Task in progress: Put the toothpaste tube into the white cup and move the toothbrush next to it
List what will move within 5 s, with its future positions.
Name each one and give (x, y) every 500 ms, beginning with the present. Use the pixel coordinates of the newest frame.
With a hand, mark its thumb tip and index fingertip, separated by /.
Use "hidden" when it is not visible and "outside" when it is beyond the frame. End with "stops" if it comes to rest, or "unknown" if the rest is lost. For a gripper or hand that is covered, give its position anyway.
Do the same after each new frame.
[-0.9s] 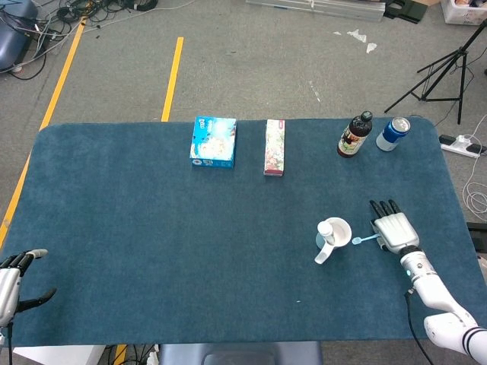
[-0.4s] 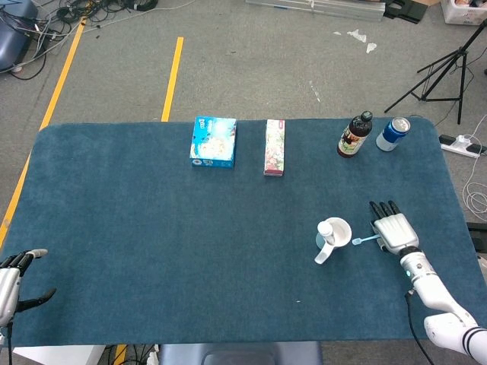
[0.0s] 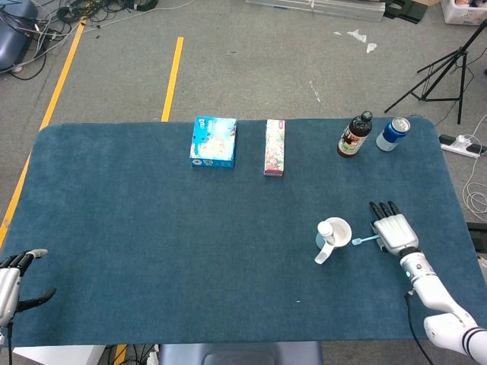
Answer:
light blue toothbrush: (374, 237) (374, 238) (377, 235) (383, 226) (378, 217) (359, 218) (344, 222) (345, 222) (337, 226) (331, 222) (331, 222)
right robot hand: (377, 238)/(377, 233) (377, 239)/(376, 234) (379, 237)/(378, 231) (384, 229)/(384, 222) (379, 221)/(378, 215) (358, 222)/(356, 216) (343, 227)/(339, 219) (344, 225)/(341, 220) (342, 230)/(334, 216) (348, 236)/(339, 206) (375, 243)/(370, 210)

